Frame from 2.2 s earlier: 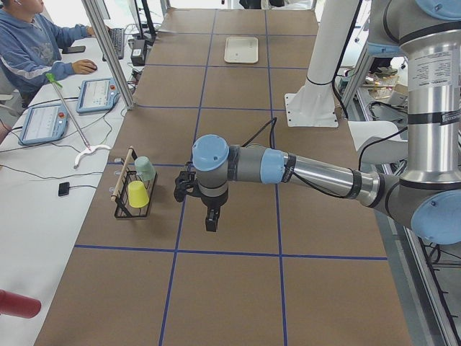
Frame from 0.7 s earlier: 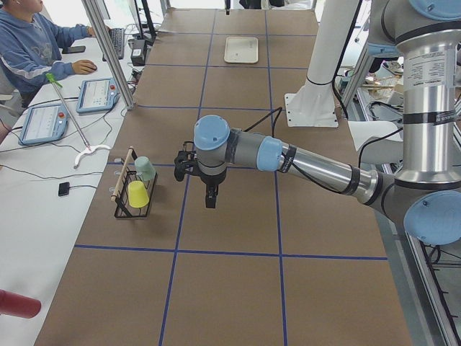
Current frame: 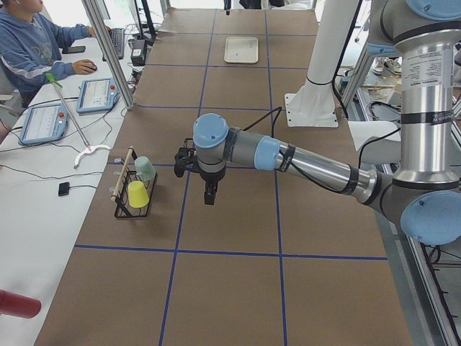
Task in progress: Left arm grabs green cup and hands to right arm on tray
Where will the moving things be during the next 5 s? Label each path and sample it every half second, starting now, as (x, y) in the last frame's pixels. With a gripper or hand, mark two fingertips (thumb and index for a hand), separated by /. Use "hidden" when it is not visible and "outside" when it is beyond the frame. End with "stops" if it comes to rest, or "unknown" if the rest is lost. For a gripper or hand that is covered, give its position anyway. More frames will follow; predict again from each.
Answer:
robot's left gripper: (211, 201)/(215, 177) (209, 197)/(214, 174) (200, 174)/(204, 154) (192, 156)/(196, 139) (178, 154)/(184, 140) (171, 162)/(177, 149) (162, 165)/(167, 150) (152, 166)/(155, 150) (149, 170)/(152, 154) (146, 170)/(148, 154) (145, 171)/(147, 155)

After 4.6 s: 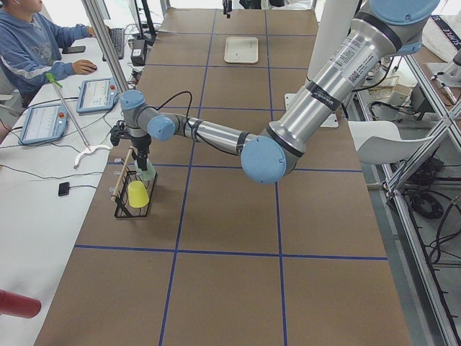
pale green cup: (145, 169) (145, 169) (145, 169) (145, 169) (144, 166) (142, 159) (142, 153) (154, 141) (172, 114) (189, 87) (206, 59)
hand on the left: (91, 63)/(97, 66) (91, 63)/(97, 66) (91, 63)/(97, 66) (91, 63)/(97, 66) (91, 63)/(97, 66) (90, 63)/(97, 67) (90, 63)/(97, 67) (90, 63)/(97, 67) (90, 63)/(97, 67) (92, 60)/(99, 63) (95, 54)/(102, 55)
hand on the right: (105, 32)/(111, 29) (108, 33)/(115, 31) (110, 34)/(118, 33) stops
robot's left gripper: (145, 170)/(148, 154) (144, 171)/(147, 156) (143, 171)/(146, 155) (143, 171)/(146, 157) (142, 171)/(144, 158) (139, 165)/(141, 155) (137, 153)/(138, 141) (151, 146)/(152, 134) (170, 118)/(168, 105) (190, 91)/(187, 78) (204, 70)/(199, 56)
robot's right gripper: (228, 20)/(225, 17) (228, 20)/(225, 17) (228, 20)/(225, 16) (228, 20)/(224, 16) (228, 20)/(224, 16) (228, 20)/(224, 16) (228, 20)/(224, 16) (226, 20)/(223, 16) (220, 19)/(218, 16) (209, 23)/(208, 21) (203, 32)/(204, 32)

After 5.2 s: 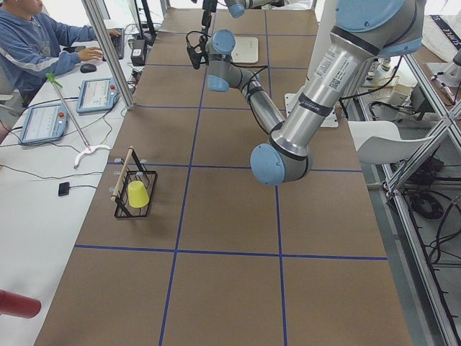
pale green cup: (212, 50) (214, 42) (216, 34) (220, 28) (225, 26) (229, 23) (230, 22) (233, 21) stops
hand on the left: (96, 52)/(103, 53) (93, 57)/(100, 58) (91, 62)/(97, 64) stops
hand on the right: (112, 35)/(120, 34) (82, 24)/(86, 22) (52, 13)/(51, 9) (37, 8)/(34, 4) (38, 11)/(35, 7) (38, 12)/(34, 8) (35, 10)/(30, 5) (35, 9)/(31, 3) (61, 14)/(62, 11) (91, 22)/(96, 22) (103, 30)/(110, 27)
robot's left gripper: (207, 64)/(202, 51) (213, 48)/(207, 35) (220, 41)/(215, 27) (225, 41)/(220, 27) (231, 39)/(225, 26) (233, 37)/(225, 25) (234, 35)/(226, 24) (237, 34)/(229, 22) (238, 30)/(230, 20) (238, 33)/(230, 22) (238, 35)/(230, 24)
robot's right gripper: (203, 35)/(205, 36) (206, 36)/(210, 42) (210, 34)/(215, 43) (217, 33)/(221, 43) (228, 30)/(232, 44) (236, 26)/(241, 43) (236, 25)/(241, 42) (234, 23)/(240, 41) (236, 23)/(241, 41) (239, 27)/(242, 37) (240, 26)/(242, 37)

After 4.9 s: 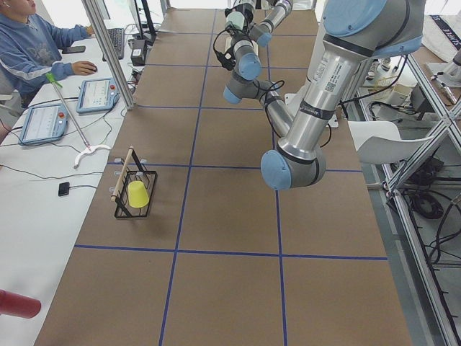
pale green cup: (236, 21) (237, 21) (239, 22) (239, 25) (239, 29) (235, 38) (224, 38) (215, 34) (216, 33) (224, 37) (232, 41)
robot's left gripper: (238, 35)/(230, 24) (238, 36)/(230, 25) (239, 36)/(230, 24) (241, 38)/(229, 22) (237, 59)/(230, 39) (218, 88)/(217, 66) (202, 119)/(202, 98) (194, 145)/(197, 126) (192, 161)/(196, 142) (197, 160)/(199, 141) (199, 159)/(201, 139)
robot's right gripper: (240, 26)/(242, 37) (240, 26)/(243, 36) (242, 31)/(242, 32) (242, 31)/(242, 32) (241, 34)/(241, 34) (239, 43)/(239, 44) (225, 39)/(225, 39) (216, 34)/(217, 34) (218, 29)/(218, 29) (232, 34)/(232, 33) (239, 41)/(239, 41)

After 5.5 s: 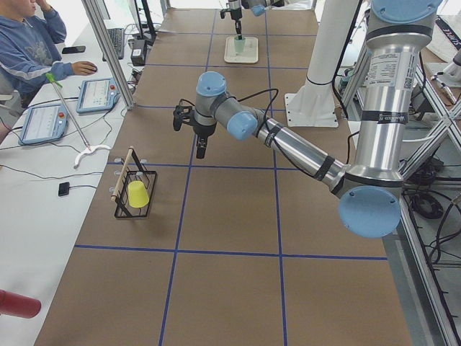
hand on the right: outside outside outside outside outside outside (62, 13)/(64, 14) (67, 17)/(71, 18) (73, 22)/(77, 22) (77, 26)/(83, 26) (63, 18)/(66, 17)
robot's left gripper: (199, 158)/(201, 138) (200, 156)/(202, 137) (200, 155)/(202, 136) (200, 155)/(203, 136) (205, 160)/(207, 141) (213, 188)/(219, 168) (213, 228)/(219, 203) (213, 240)/(218, 215) (213, 236)/(218, 211) (227, 232)/(231, 207) (233, 234)/(236, 209)
robot's right gripper: (240, 41)/(240, 41) (240, 39)/(240, 39) (240, 39)/(240, 39) (238, 37)/(238, 34) (233, 26)/(232, 22) (232, 11)/(230, 6) (232, 5)/(231, 0) stops

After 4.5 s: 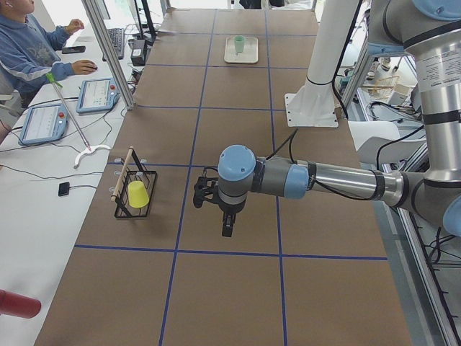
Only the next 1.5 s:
hand on the right: (78, 26)/(84, 26) (64, 19)/(67, 18) (50, 11)/(50, 9) (36, 4)/(33, 1)
robot's left gripper: (226, 232)/(230, 206) (233, 234)/(236, 209) (229, 224)/(234, 199) (229, 221)/(234, 196)

